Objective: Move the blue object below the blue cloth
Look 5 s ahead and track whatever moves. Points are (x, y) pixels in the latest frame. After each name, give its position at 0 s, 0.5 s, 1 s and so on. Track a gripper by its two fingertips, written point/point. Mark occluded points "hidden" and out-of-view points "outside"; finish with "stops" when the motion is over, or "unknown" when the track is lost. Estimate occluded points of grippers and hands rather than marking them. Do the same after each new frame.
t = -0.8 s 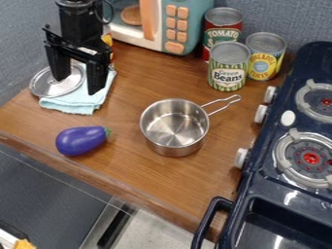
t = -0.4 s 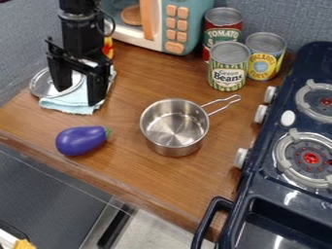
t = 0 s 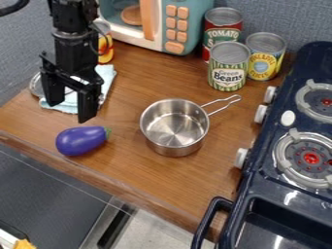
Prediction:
purple toy eggplant: (82, 140) (77, 138) (75, 137) (78, 136) (90, 117) (107, 84) (114, 78) (102, 95) (93, 99) (86, 84) (90, 94)
black robot gripper: (54, 104)/(86, 121) (57, 121)/(87, 137) (62, 132)/(90, 147) (69, 135)/(94, 148) (79, 115)/(107, 126) (93, 90)/(124, 88) (99, 91)/(126, 76) (92, 109)/(108, 92) (83, 112)/(98, 95) (71, 95)/(98, 83) (74, 104)/(101, 93)

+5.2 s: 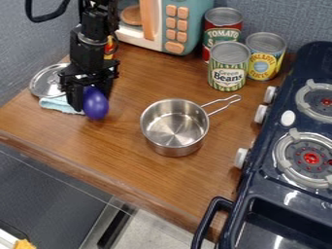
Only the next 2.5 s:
purple toy eggplant: (93, 99) (89, 103) (88, 107) (85, 112) (85, 114) (86, 111)
black robot gripper: (77, 110)/(104, 98) (75, 114)/(99, 100) (72, 116)/(102, 104) (71, 92)/(106, 80) (73, 76)/(110, 68) (78, 71)/(115, 76)

